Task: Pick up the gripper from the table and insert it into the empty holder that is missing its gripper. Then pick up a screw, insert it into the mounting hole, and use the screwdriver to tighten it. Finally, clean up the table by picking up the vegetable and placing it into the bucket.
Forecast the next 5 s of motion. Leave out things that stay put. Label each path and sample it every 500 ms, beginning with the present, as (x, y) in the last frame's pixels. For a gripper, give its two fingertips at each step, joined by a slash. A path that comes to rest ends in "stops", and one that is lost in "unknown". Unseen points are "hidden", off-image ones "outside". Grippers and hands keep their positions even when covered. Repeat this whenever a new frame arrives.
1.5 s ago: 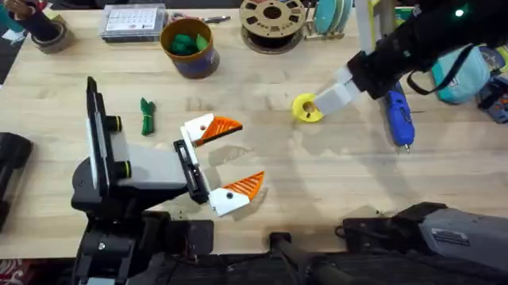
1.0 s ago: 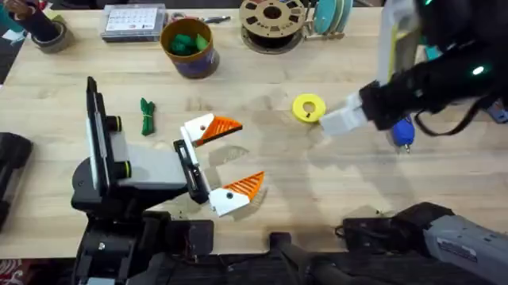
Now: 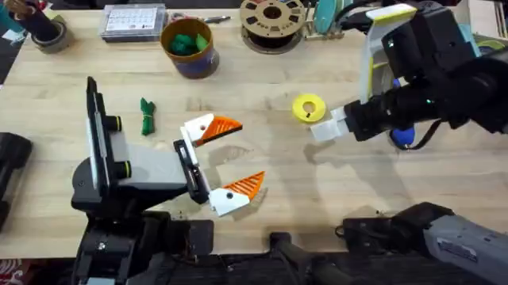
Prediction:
right gripper: (314, 136)/(325, 131) (309, 134)/(321, 129) (305, 132)/(317, 127) (300, 130)/(313, 124) (297, 125)/(310, 120) (295, 124)/(309, 118) (294, 123)/(308, 116) (295, 122)/(308, 115) (295, 121)/(309, 114) (296, 121)/(310, 113) (299, 119)/(310, 113)

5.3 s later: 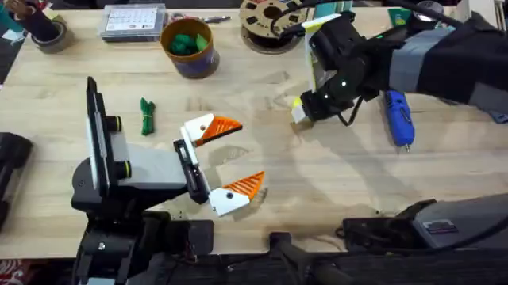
right gripper: (301, 118)/(310, 113) (306, 116)/(310, 113) (306, 116)/(310, 113) (315, 74)/(319, 72) (314, 55)/(318, 52) (292, 51)/(295, 48) (262, 58)/(265, 55) (231, 77)/(233, 74) (215, 91)/(217, 88) (208, 104)/(209, 101) (200, 116)/(202, 113)

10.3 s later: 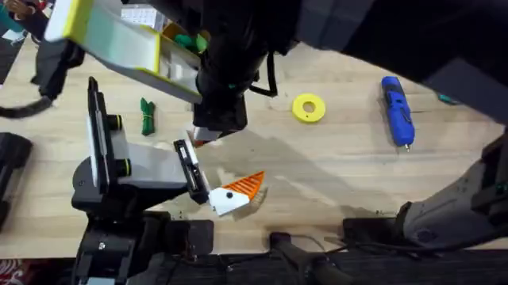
small black screw: hidden hidden hidden hidden (203, 127) (203, 127) (203, 127) (203, 127) (203, 127) (207, 137) (210, 147)
left gripper: (242, 127)/(264, 172) (242, 127)/(264, 172) (242, 127)/(264, 172) (242, 127)/(264, 172) (242, 127)/(264, 172) (242, 127)/(264, 172) (242, 127)/(264, 172) (242, 127)/(264, 172) (242, 127)/(264, 172) (246, 135)/(260, 162) (251, 142)/(255, 152)
right gripper: (202, 129)/(203, 126) (202, 129)/(203, 126) (204, 126)/(207, 104) (206, 123)/(210, 83) (213, 109)/(220, 54) (254, 117)/(256, 67) (288, 139)/(279, 89) (289, 139)/(280, 89) (290, 139)/(280, 89) (309, 110)/(316, 73) (329, 81)/(352, 58)

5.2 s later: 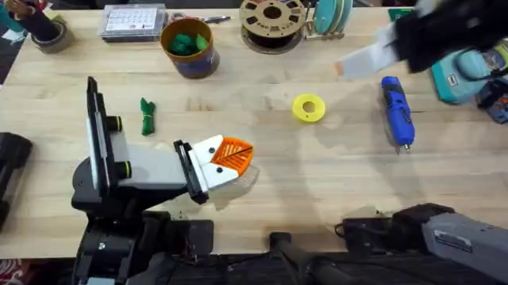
blue electric screwdriver: (398, 112) (398, 112) (398, 112) (398, 112) (398, 112) (398, 112) (398, 112) (400, 104) (413, 59) (420, 2) hidden
right gripper: (337, 70)/(367, 52) (378, 68)/(421, 61) (407, 71)/(459, 73) (385, 93)/(428, 92) (375, 104)/(413, 101) (372, 105)/(408, 103) (381, 103)/(403, 101) (385, 93)/(407, 93) (398, 62)/(421, 62) outside outside

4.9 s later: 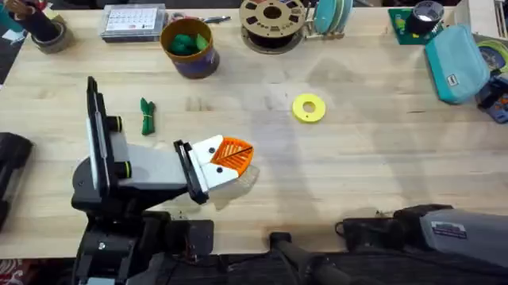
blue electric screwdriver: hidden hidden (216, 0) (202, 9) (196, 16) (184, 23) (176, 31) (173, 38) (169, 46) (168, 53) (167, 59)
right gripper: outside outside outside outside outside outside outside outside (122, 14)/(141, 0) (130, 32)/(147, 5) (137, 49)/(153, 9)

